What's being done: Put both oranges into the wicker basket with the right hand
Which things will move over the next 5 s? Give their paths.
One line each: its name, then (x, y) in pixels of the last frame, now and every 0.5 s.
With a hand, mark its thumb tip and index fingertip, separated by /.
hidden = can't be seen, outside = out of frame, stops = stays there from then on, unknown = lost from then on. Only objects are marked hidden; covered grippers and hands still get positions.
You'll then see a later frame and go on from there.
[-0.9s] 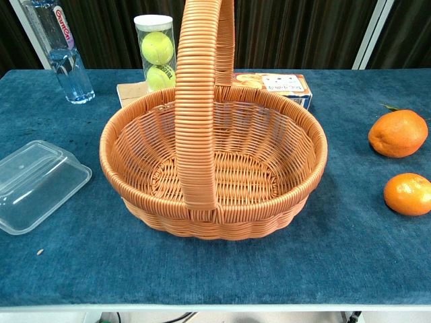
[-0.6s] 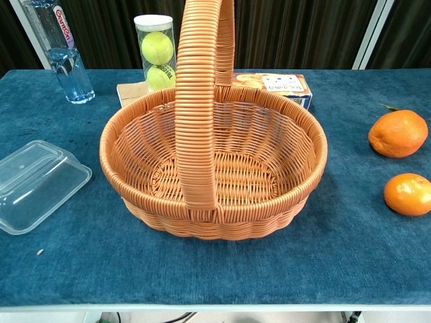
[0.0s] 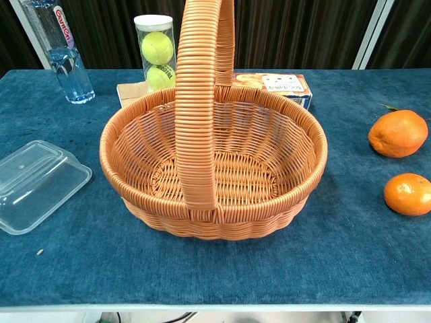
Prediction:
large orange with leaf: (398, 133) (398, 133) (398, 134) (398, 131) (387, 99) (324, 90) (236, 123) (184, 153) (176, 163) stops
right robot hand: outside outside (415, 149)/(390, 100) (407, 147)/(386, 106) (392, 118)/(374, 75) (333, 112)/(308, 63) (245, 143)/(220, 95) (207, 165)/(163, 109) (223, 161)/(183, 95) (358, 151)/(314, 78) (429, 181)/(392, 110)

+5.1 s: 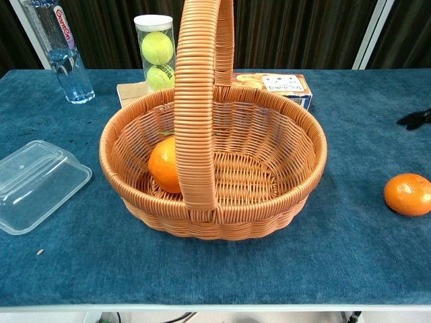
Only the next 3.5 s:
small orange: (409, 194) (409, 194) (408, 190) (369, 128) (286, 115) (257, 146) (262, 151) (259, 153)
right robot hand: (430, 192)/(398, 122) (430, 220)/(378, 159) (421, 212)/(388, 174) (381, 153)/(348, 110) (300, 138)/(265, 94) (294, 147)/(253, 89) (332, 123)/(281, 34) outside

